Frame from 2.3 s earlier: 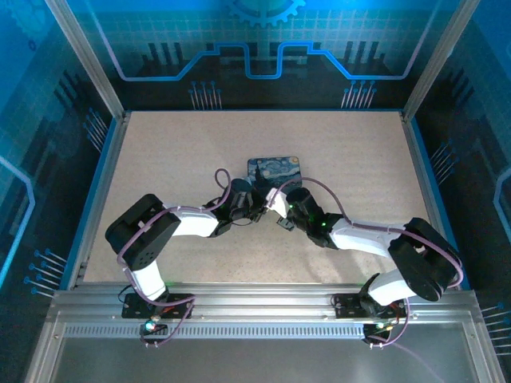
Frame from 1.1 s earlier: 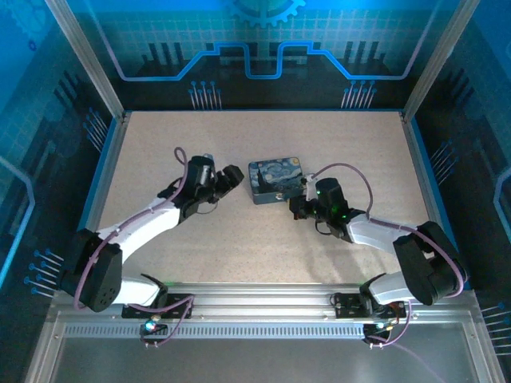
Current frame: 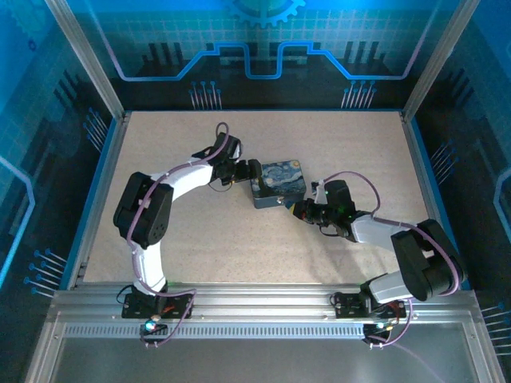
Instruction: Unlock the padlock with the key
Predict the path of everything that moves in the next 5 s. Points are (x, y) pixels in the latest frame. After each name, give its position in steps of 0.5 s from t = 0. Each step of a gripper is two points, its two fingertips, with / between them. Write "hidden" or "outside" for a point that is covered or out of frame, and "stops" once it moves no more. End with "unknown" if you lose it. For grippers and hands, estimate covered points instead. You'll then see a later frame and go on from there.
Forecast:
robot's left gripper: (237, 178)/(258, 173) (237, 180)/(257, 175) (234, 186)/(253, 181) (234, 189)/(253, 183) stops
robot's right gripper: (292, 210)/(292, 210) (298, 210)/(305, 214) (291, 189)/(299, 193) (292, 186)/(300, 189) (290, 195)/(296, 197) (286, 197)/(291, 199) (283, 195)/(287, 197) (283, 195)/(286, 196) (284, 196)/(285, 197) (286, 196)/(286, 196) (289, 197)/(289, 197)

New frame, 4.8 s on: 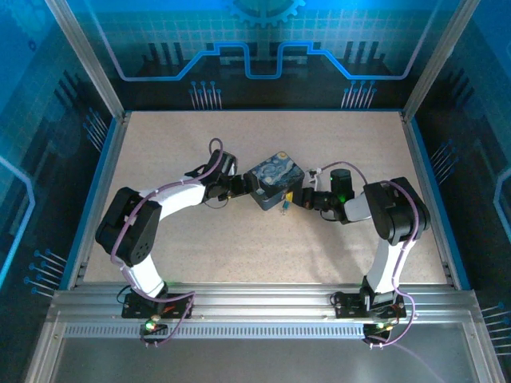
small blue padlock with key: (286, 203) (287, 203) (289, 203) (290, 200) (292, 198) (295, 196) (305, 200) (307, 226) (302, 252) (298, 250) (298, 250)
robot's left gripper: (234, 192)/(254, 186) (235, 192)/(255, 187) (235, 193)/(255, 187) (237, 194)/(257, 188) (237, 195)/(257, 189) (235, 195)/(256, 189) (222, 181)/(245, 173) (196, 176)/(220, 167) (194, 179)/(218, 171) (194, 179)/(218, 171) (175, 171)/(203, 165)
robot's right gripper: (288, 197)/(288, 197) (289, 197)/(289, 197) (292, 197)/(292, 197) (295, 195)/(295, 195) (296, 192)/(296, 192) (299, 189)/(299, 189) (310, 193)/(310, 193) (313, 228)/(313, 228) (303, 245)/(303, 245) (297, 233)/(302, 234) (325, 190)/(343, 190)

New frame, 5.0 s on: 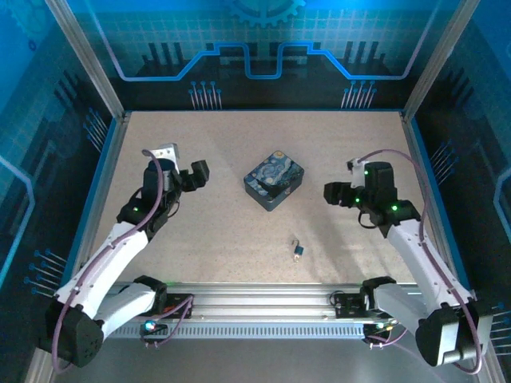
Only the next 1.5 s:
robot's left gripper: (172, 169)/(201, 163) (155, 179)/(184, 175) (165, 181)/(192, 180) (169, 177)/(195, 177)
robot's right gripper: (328, 188)/(348, 188) (345, 197)/(373, 198) (343, 182)/(370, 181) (329, 186)/(356, 181)

